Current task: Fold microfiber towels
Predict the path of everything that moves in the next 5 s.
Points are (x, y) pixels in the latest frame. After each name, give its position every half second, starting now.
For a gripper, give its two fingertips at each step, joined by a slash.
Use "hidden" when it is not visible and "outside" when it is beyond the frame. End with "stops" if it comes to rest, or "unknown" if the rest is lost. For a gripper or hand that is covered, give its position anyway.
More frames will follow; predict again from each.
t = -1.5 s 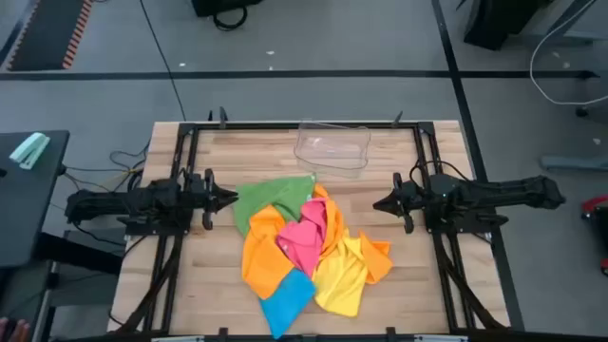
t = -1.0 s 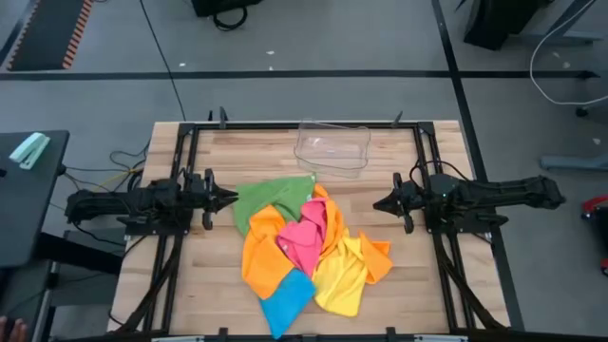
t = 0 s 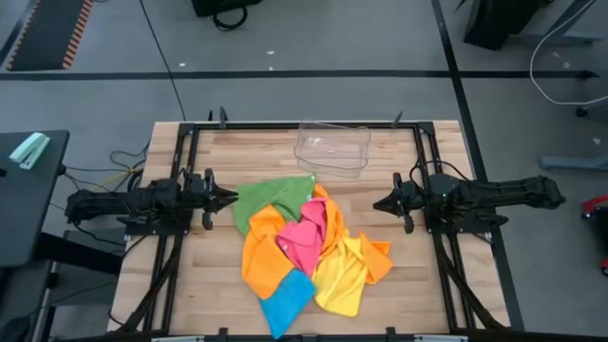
robot's right gripper: (373, 207)/(372, 205) (373, 207)/(372, 205) (372, 205)/(372, 203) (373, 183)/(373, 181) (368, 186)/(368, 184) (358, 214)/(357, 211) (344, 220)/(344, 218) (332, 239)/(331, 234) (315, 247)/(313, 240) (309, 249)/(307, 242) (311, 244)/(310, 241)

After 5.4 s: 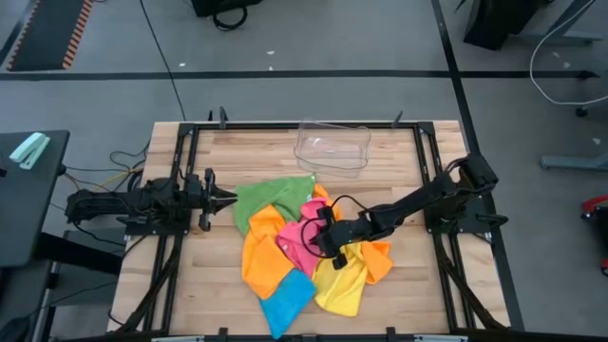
pink microfiber towel: (300, 245) (300, 245) (302, 244) (308, 237) (314, 229) (321, 226) (328, 234) (323, 223) (322, 209) (324, 200) (325, 196)
robot's left gripper: (239, 196)/(238, 200) (239, 196)/(238, 201) (239, 196)/(238, 201) (239, 196)/(238, 201) (238, 195)/(238, 199) (233, 189)/(233, 194) (219, 177)/(219, 182) (218, 173)/(217, 176) (253, 182)/(253, 184) (279, 199)/(279, 206) (305, 207)/(306, 219)
robot's right gripper: (310, 242)/(309, 240) (315, 240)/(315, 240) (319, 227)/(319, 227) (314, 218)/(314, 218) (317, 206)/(317, 206) (328, 199)/(328, 199) (332, 205)/(332, 205) (330, 198)/(330, 198) (334, 172)/(334, 172) (336, 157)/(336, 157) (336, 156)/(336, 156)

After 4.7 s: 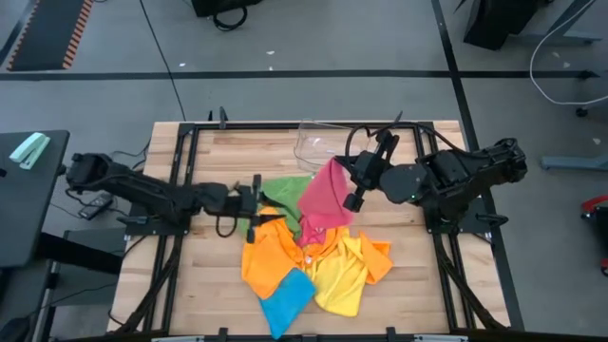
robot's left gripper: (289, 207)/(288, 216) (317, 207)/(319, 220) (342, 216)/(343, 229) (342, 206)/(342, 213) (331, 202)/(333, 206) (338, 212)/(339, 217) (338, 203)/(340, 211) (336, 200)/(338, 206) (336, 203)/(337, 204) (337, 203)/(338, 206) (335, 196)/(336, 199)

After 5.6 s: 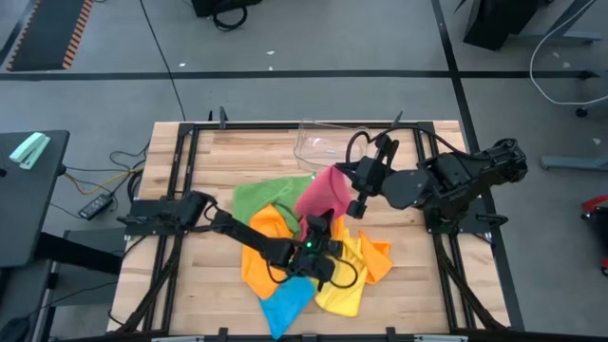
pink microfiber towel: (323, 197) (326, 199) (326, 200) (319, 205) (320, 215) (336, 242) (348, 276) (342, 274) (332, 262) (323, 250) (322, 250)
robot's left gripper: (333, 210)/(333, 210) (332, 221)/(332, 221) (322, 226)/(322, 226) (292, 223)/(292, 223) (301, 226)/(301, 227) (313, 240)/(314, 241) (317, 260)/(317, 261) (299, 241)/(299, 241) (287, 230)/(287, 230) (281, 228)/(281, 228) (276, 227)/(276, 227)
robot's right gripper: (336, 166)/(337, 165) (338, 167)/(339, 166) (339, 167)/(340, 167) (342, 172)/(342, 171) (349, 201)/(349, 200) (370, 242)/(370, 241) (390, 267)/(390, 266) (361, 216)/(361, 215) (343, 195)/(343, 194) (332, 191)/(332, 188) (342, 201)/(343, 190)

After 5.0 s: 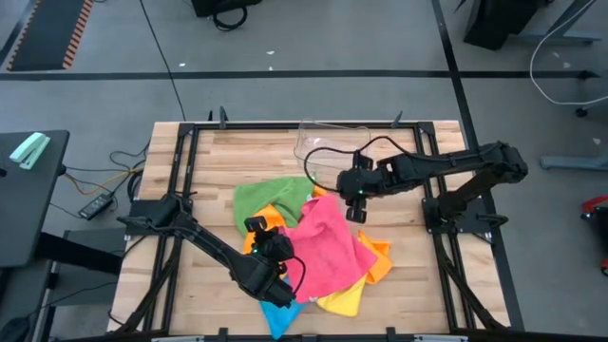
robot's left gripper: (276, 227)/(276, 227) (274, 228)/(275, 229) (283, 255)/(283, 260) (289, 260)/(285, 266) (291, 267)/(288, 272) (295, 268)/(289, 273) (294, 269)/(287, 273) (296, 266)/(290, 271) (292, 272)/(291, 272) (272, 295)/(271, 296) (274, 286)/(273, 286)
robot's right gripper: (342, 201)/(343, 190) (339, 257)/(337, 246) (346, 270)/(344, 259) (348, 272)/(345, 261) stops

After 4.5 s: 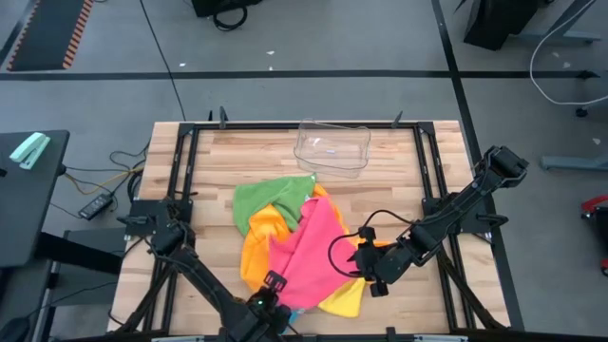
robot's left gripper: (272, 295)/(271, 296) (274, 286)/(273, 286) (316, 254)/(315, 256) (338, 246)/(337, 247) (343, 242)/(342, 244) (343, 244)/(339, 253) (302, 232)/(300, 241) (291, 217)/(290, 226) (290, 221)/(287, 231) (291, 225)/(289, 230) (292, 226)/(292, 226)
robot's right gripper: (350, 273)/(348, 261) (350, 273)/(348, 261) (365, 275)/(363, 264) (373, 275)/(371, 263) (374, 267)/(372, 255) (374, 265)/(372, 253) stops

